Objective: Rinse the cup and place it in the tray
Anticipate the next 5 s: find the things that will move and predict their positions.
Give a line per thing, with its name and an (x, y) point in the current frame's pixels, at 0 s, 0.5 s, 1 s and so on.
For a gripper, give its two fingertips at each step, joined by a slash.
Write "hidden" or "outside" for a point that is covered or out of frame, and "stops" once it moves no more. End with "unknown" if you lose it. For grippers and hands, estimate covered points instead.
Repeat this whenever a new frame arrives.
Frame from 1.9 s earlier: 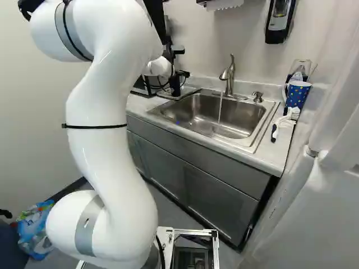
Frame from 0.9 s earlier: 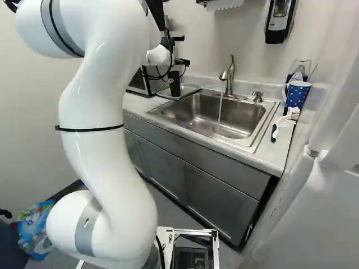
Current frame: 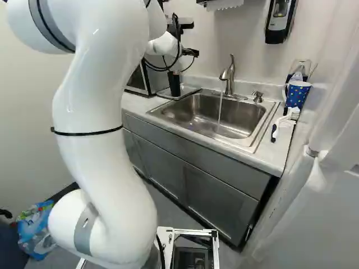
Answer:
black robot gripper: (177, 54)/(197, 55) (182, 52)/(203, 54) (187, 48)/(210, 49) (191, 47)/(215, 48) (196, 47)/(220, 48) (201, 46)/(225, 47) (205, 46)/(229, 47) (208, 46)/(233, 47) (208, 47)/(233, 48) (207, 49)/(233, 51) (207, 50)/(233, 51)

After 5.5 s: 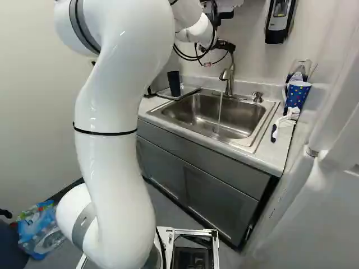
black robot gripper: (207, 50)/(233, 52) (206, 53)/(232, 54) (205, 55)/(232, 56) (204, 54)/(231, 55) (200, 52)/(226, 54) (192, 53)/(218, 54) (187, 60)/(213, 63) (182, 68)/(210, 72) (182, 71)/(210, 75) (181, 74)/(209, 78) (181, 75)/(209, 79)

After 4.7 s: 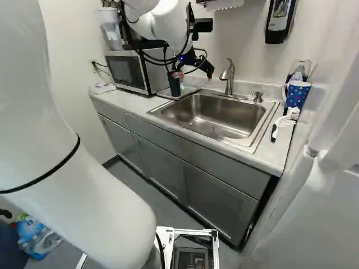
metal faucet handle: (232, 64) (232, 64) (232, 64) (232, 64) (229, 63) (218, 62) (207, 62) (207, 62) (209, 62) (212, 61) (215, 60)

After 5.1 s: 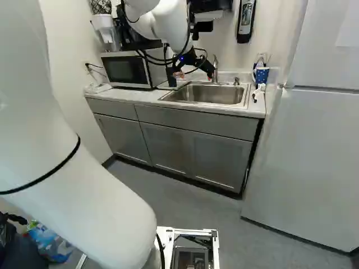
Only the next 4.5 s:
black robot gripper: (181, 75)/(209, 79) (181, 75)/(209, 79) (180, 76)/(209, 80) (178, 80)/(207, 83) (175, 86)/(203, 89) (169, 95)/(197, 99) (162, 105)/(191, 109) (156, 114)/(185, 118) (152, 121)/(182, 124) (149, 124)/(179, 127)

